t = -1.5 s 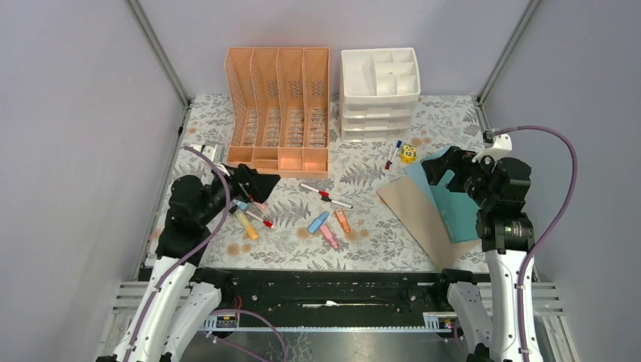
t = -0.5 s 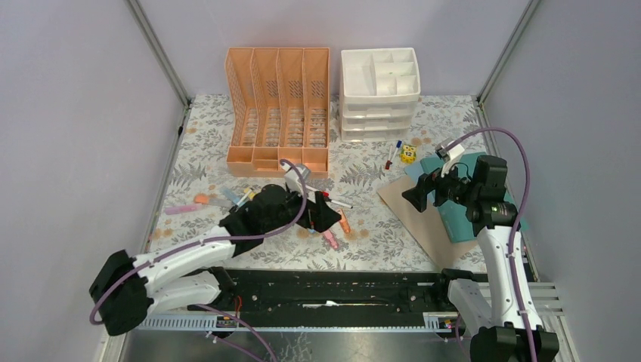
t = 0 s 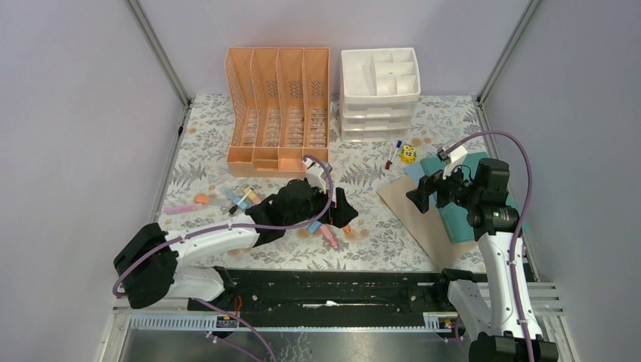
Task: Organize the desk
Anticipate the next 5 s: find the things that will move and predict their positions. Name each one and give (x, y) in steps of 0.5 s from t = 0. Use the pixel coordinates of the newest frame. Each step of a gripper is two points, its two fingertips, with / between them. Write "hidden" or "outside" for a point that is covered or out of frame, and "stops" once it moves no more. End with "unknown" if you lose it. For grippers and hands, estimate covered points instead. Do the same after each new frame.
teal folder: (470, 195) (470, 195) (470, 195) (470, 195) (470, 195) (470, 195) (468, 193) (464, 195) (457, 194) (449, 193) (441, 193)
robot's left gripper: (336, 204)/(357, 212) (349, 188)/(373, 194) (358, 190)/(381, 197) (363, 190)/(383, 195) (367, 187)/(387, 192) (358, 187)/(378, 193) (353, 199)/(372, 205) (358, 201)/(376, 206) (370, 203)/(385, 208) (368, 209)/(382, 212) (368, 215)/(381, 218)
robot's right gripper: (407, 193)/(429, 178) (407, 194)/(429, 179) (407, 194)/(430, 180) (406, 201)/(427, 190) (424, 200)/(448, 189) (449, 212)/(474, 198) (448, 222)/(472, 210) (435, 222)/(457, 211) (415, 218)/(432, 204) (406, 213)/(426, 203) (398, 210)/(413, 204)

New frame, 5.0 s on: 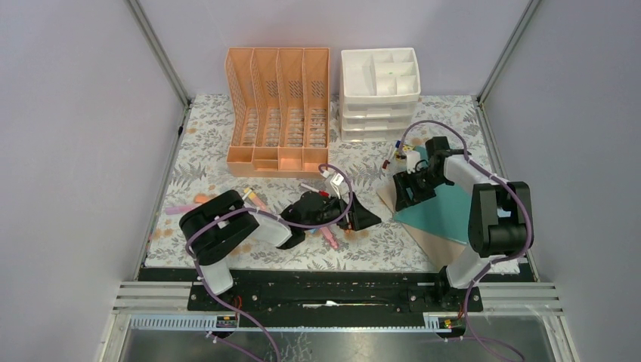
teal folder: (441, 193) (436, 194) (432, 195) (429, 196) (429, 196) (426, 196) (411, 191) (391, 182) (382, 184) (382, 187) (382, 192)
robot's left gripper: (367, 216)/(381, 218) (364, 217)/(378, 218) (370, 212)/(386, 212) (374, 208)/(388, 206) (380, 210)/(387, 208) (386, 209)/(386, 209) (370, 204)/(370, 204) (346, 205)/(346, 205) (333, 210)/(333, 210) (332, 215)/(332, 215) (328, 215)/(328, 215)
robot's right gripper: (396, 210)/(411, 204) (378, 212)/(391, 206) (400, 186)/(417, 183) (399, 185)/(414, 182) (399, 185)/(413, 182) (399, 185)/(414, 182) (399, 187)/(416, 181) (414, 156)/(427, 135) (414, 158)/(417, 134) (405, 164)/(405, 140) (397, 171)/(397, 171)

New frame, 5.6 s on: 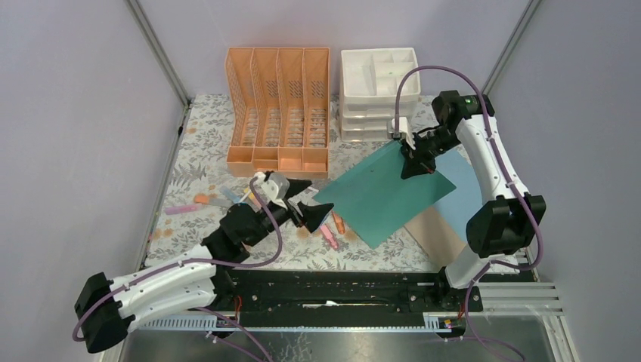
teal folder: (385, 193) (384, 198) (383, 200) (371, 204) (339, 192) (295, 133) (256, 87) (246, 83) (256, 80) (260, 82) (261, 82)
robot's left gripper: (313, 182)/(333, 203) (360, 161)/(373, 186) (376, 179)/(378, 189) (367, 191)/(368, 194) (327, 183)/(328, 185) (288, 125)/(291, 126) (247, 93)/(250, 93) (241, 84)/(244, 84) (250, 77)/(253, 77) (256, 85)/(258, 85) (258, 85)/(261, 86)
robot's right gripper: (402, 177)/(402, 177) (399, 182)/(399, 182) (398, 182)/(398, 182) (396, 191)/(398, 168) (413, 153)/(431, 134) (405, 174)/(423, 167) (409, 166)/(427, 156) stops

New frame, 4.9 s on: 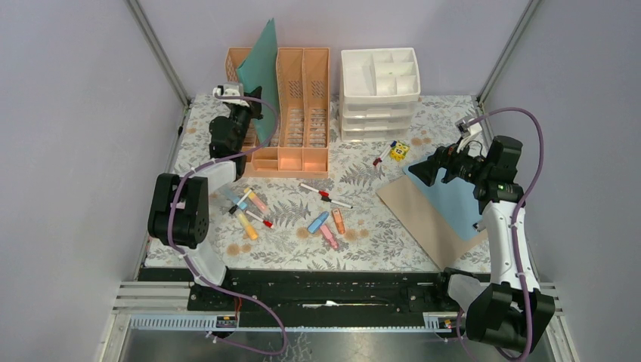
teal folder: (260, 82) (263, 84) (264, 90) (271, 101) stops
robot's left gripper: (258, 85)/(260, 86) (261, 86)/(263, 86) (260, 90)/(262, 91) (240, 99)/(266, 102) (250, 126)/(268, 123) (309, 171)/(323, 178) (356, 191)/(373, 197) (377, 183)/(395, 187) (379, 186)/(395, 190) (383, 187)/(395, 189) (385, 188)/(392, 188)

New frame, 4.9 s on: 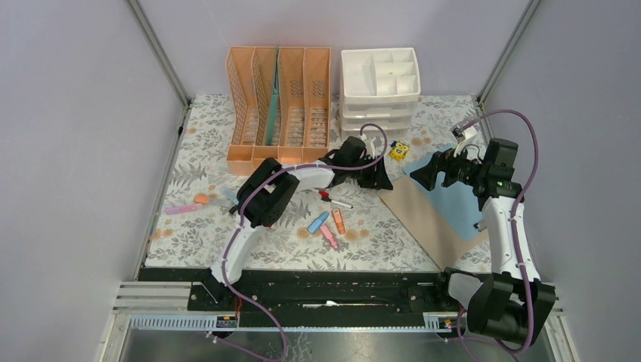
tan folder: (433, 214) (433, 215) (428, 215) (415, 213) (403, 207) (399, 201) (396, 198) (390, 199) (383, 199) stops
red-capped marker: (383, 156) (383, 156) (383, 156) (383, 156) (383, 156) (380, 154) (374, 153) (369, 150) (363, 146) stops
robot's left gripper: (384, 188)/(393, 188) (388, 190)/(389, 190) (381, 191)/(381, 191) (367, 188)/(367, 188) (363, 181)/(363, 181) (362, 179)/(362, 179) (351, 182)/(356, 180) (320, 175)/(337, 173) (329, 210)/(340, 201) (348, 193)/(360, 181) (360, 192)/(362, 190)
robot's right gripper: (411, 173)/(430, 163) (411, 173)/(430, 163) (410, 174)/(428, 163) (374, 207)/(388, 185) (385, 228)/(395, 204) (395, 223)/(398, 217) (394, 216)/(394, 216) (385, 216)/(386, 216) (378, 213)/(378, 213) stops

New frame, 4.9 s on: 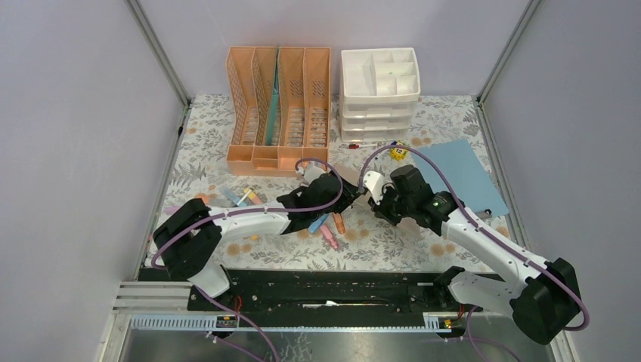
tan folder: (381, 198) (379, 202) (358, 192) (337, 176) (314, 145) (291, 115) (277, 101) (284, 91) (290, 86) (286, 81) (287, 81)
robot's left gripper: (356, 195)/(361, 190) (357, 201)/(360, 198) (340, 197)/(343, 197) (315, 177)/(317, 178) (297, 145)/(299, 146) (269, 124)/(271, 124) (262, 107)/(264, 107) (272, 97)/(275, 97) (280, 88)/(283, 89) (275, 82)/(278, 82) (278, 81)/(281, 81)
robot's right gripper: (376, 213)/(376, 213) (370, 240)/(375, 216) (381, 202)/(395, 173) (404, 185)/(427, 175) (403, 175)/(428, 166) stops

